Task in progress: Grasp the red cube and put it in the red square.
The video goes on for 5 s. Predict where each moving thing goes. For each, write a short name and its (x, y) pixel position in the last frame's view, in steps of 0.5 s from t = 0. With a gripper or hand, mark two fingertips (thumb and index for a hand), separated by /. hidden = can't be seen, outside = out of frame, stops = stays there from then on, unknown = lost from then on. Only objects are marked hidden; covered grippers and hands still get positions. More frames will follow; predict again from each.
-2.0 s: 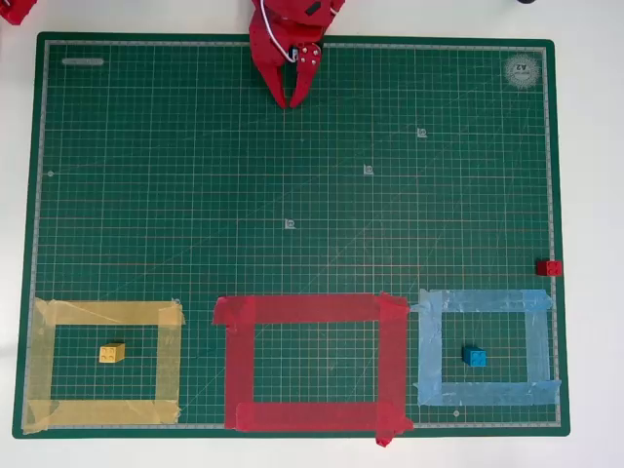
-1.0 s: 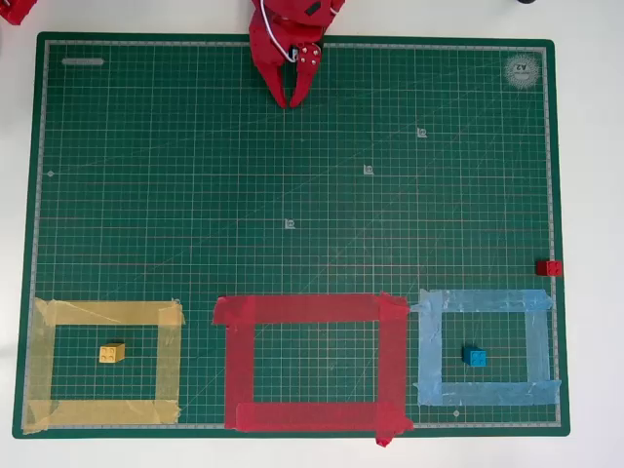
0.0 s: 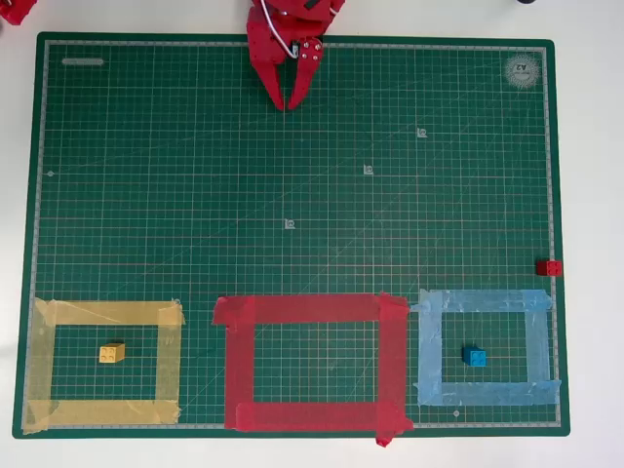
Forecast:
hand on the right: outside (0, 83)/(16, 76) (93, 139)/(137, 126) (120, 175)/(164, 159) (148, 212)/(191, 193) (154, 220)/(197, 204) (164, 224)/(207, 207) (175, 226)/(220, 208) (185, 231)/(230, 212) (190, 237)/(234, 218) (193, 241)/(237, 221)
hand on the left: outside outside outside outside outside outside (2, 26)/(25, 16) (6, 44)/(41, 26) (16, 50)/(53, 32) stops
gripper: (286, 110)/(288, 110) (469, 155)/(471, 153) (564, 186)/(566, 184) (550, 220)/(552, 218) (548, 250)/(557, 241) (536, 263)/(564, 236) (533, 271)/(561, 245) (534, 274)/(562, 248) (543, 278)/(570, 252) (544, 280)/(571, 255) (548, 284)/(576, 258)

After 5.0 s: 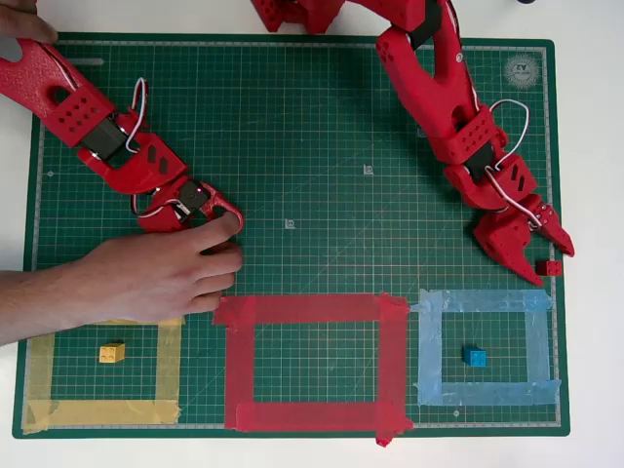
red cube: (549, 267) (549, 267) (545, 262) (539, 254) (518, 260) (512, 260) stops
hand on the right: (193, 241)/(237, 221) (190, 244)/(231, 230) (183, 247)/(221, 241) (173, 252)/(207, 254) (160, 243)/(193, 245) (139, 214)/(175, 216) (112, 193)/(145, 193) (118, 197)/(156, 190) (125, 206)/(166, 196) (132, 215)/(174, 204) (140, 220)/(183, 208)
hand on the left: (18, 53)/(54, 37) (16, 53)/(52, 36) (11, 48)/(45, 34) (3, 39)/(34, 31) outside outside outside outside outside outside outside
gripper: (548, 284)/(576, 258) (546, 284)/(570, 263) (550, 285)/(560, 276) (551, 285)/(553, 284) (539, 292)/(541, 290) (573, 281)/(576, 279) (571, 267)/(574, 266) (517, 239)/(551, 217) (517, 253)/(551, 231) (500, 256)/(533, 234) (495, 258)/(526, 237)

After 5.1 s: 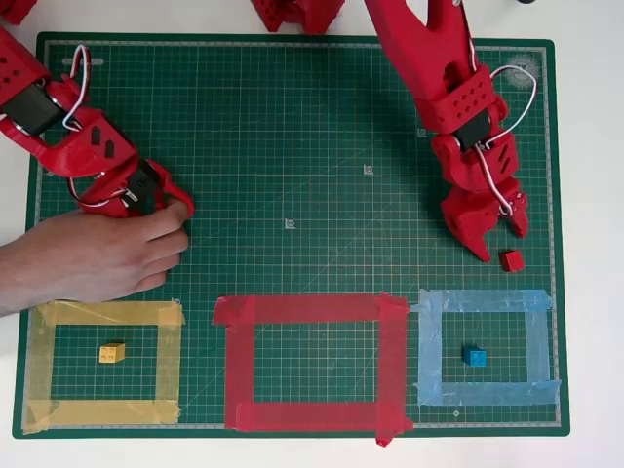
red cube: (512, 260) (512, 260) (470, 270) (400, 285) (330, 300) (293, 328) (297, 337) (301, 339) stops
hand on the right: (141, 220)/(184, 209) (148, 229)/(187, 223) outside outside outside outside outside outside outside outside outside
gripper: (495, 258)/(525, 238) (502, 268)/(533, 247) (506, 271)/(515, 264) (517, 302)/(528, 295) (342, 307)/(356, 305) (280, 341)/(295, 341) (294, 344)/(307, 344) (299, 350)/(311, 350) (299, 348)/(311, 347) (299, 347)/(313, 346) (301, 344)/(327, 342)

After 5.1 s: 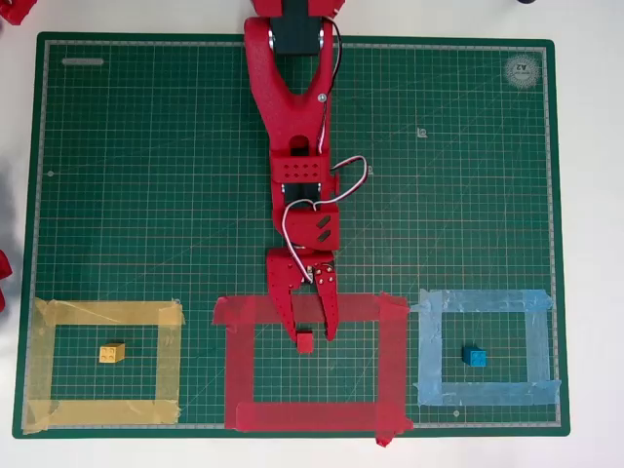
gripper: (302, 343)/(331, 341) (303, 331)/(330, 329) (305, 317)/(308, 317) (308, 337)/(311, 337) (321, 350)/(323, 349) (320, 347)/(322, 347) (319, 338)/(322, 337) (318, 332)/(321, 332) (319, 334)/(321, 334) (317, 301)/(320, 301) (308, 177)/(311, 177)

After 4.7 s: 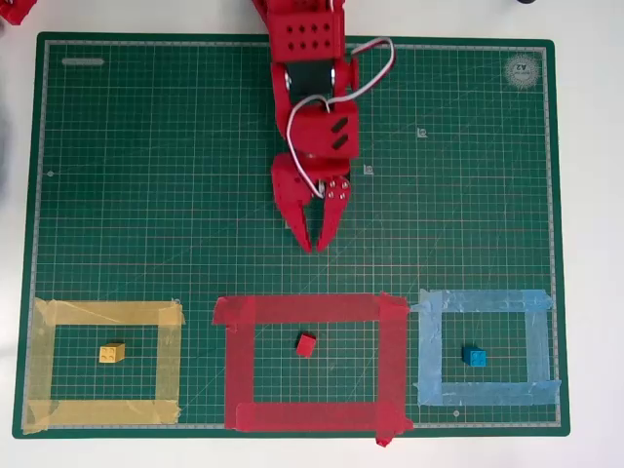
gripper: (316, 245)/(318, 245) (306, 161)/(309, 161) (292, 117)/(295, 117) (290, 109)/(292, 109) stops

